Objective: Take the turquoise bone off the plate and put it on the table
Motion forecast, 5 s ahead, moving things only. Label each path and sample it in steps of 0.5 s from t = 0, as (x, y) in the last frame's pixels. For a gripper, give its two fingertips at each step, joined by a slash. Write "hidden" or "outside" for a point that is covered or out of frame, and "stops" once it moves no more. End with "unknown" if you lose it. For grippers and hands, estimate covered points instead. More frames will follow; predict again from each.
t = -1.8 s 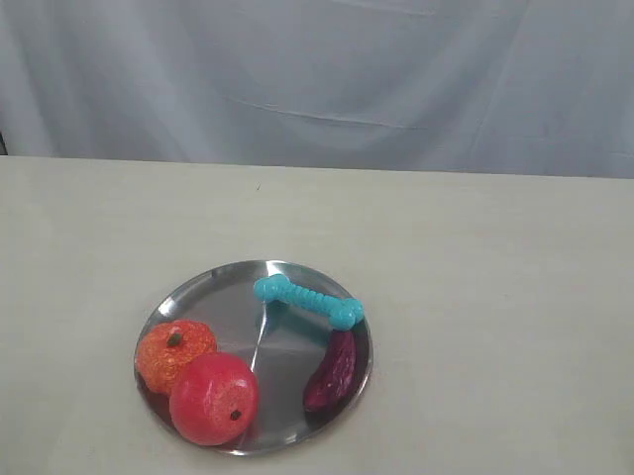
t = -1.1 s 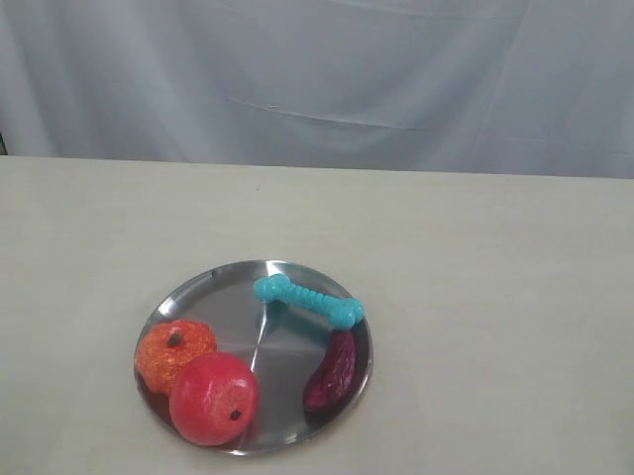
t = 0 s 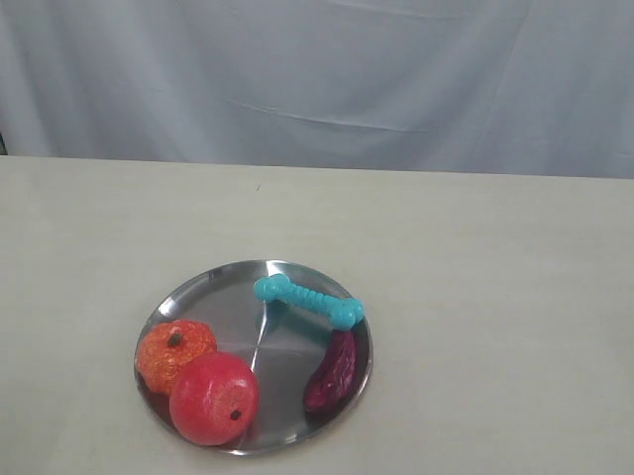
turquoise toy bone: (309, 301) (309, 301) (309, 301) (309, 301) (309, 301) (319, 266) (343, 178) (368, 91) (462, 135) (452, 226) (443, 317)
purple sweet potato: (333, 372) (333, 372) (333, 372) (333, 372) (333, 372) (331, 373) (325, 375) (319, 377) stops
robot's right gripper: outside outside (414, 111)/(414, 111) (344, 209)/(348, 207) (318, 291)/(346, 270) (298, 316)/(322, 296) (297, 310)/(312, 299) (335, 111)/(359, 100) (476, 127)/(507, 116) (451, 268)/(477, 258) (436, 322)/(462, 316)

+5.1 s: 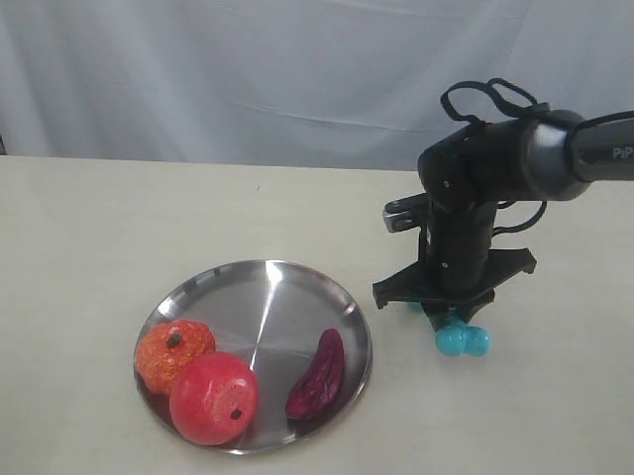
turquoise toy bone: (443, 317) (443, 330) stops
robot's right gripper: (437, 322)/(462, 316) (428, 332)/(471, 319) (460, 234)/(497, 222) outside outside outside outside outside outside outside outside

